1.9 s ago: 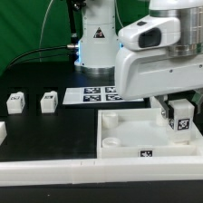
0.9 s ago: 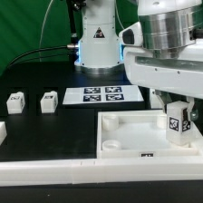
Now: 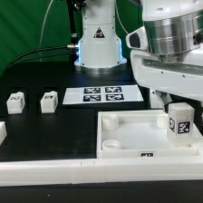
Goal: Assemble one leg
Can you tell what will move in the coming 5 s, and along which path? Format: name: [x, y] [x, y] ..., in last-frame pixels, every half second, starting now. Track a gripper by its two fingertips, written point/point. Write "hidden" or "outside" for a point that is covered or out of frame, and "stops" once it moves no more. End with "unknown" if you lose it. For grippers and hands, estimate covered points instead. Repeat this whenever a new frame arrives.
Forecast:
gripper: [173, 114]/[201, 122] [164, 120]/outside [162, 124]/[201, 116] [170, 122]/[193, 117] [170, 122]/[189, 118] [169, 120]/[188, 121] [173, 118]/[187, 123] [176, 116]/[190, 124] [163, 116]/[201, 122] [159, 122]/[201, 116] [160, 123]/[199, 115]

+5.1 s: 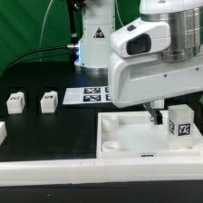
gripper: [164, 123]/[195, 116] [171, 121]/[189, 117] [171, 119]/[190, 119] [169, 118]/[185, 122] [174, 117]/[183, 124] [170, 114]/[189, 127] [164, 118]/[201, 125] [161, 124]/outside [160, 127]/[200, 119] [171, 124]/[189, 121] [171, 124]/[189, 121]

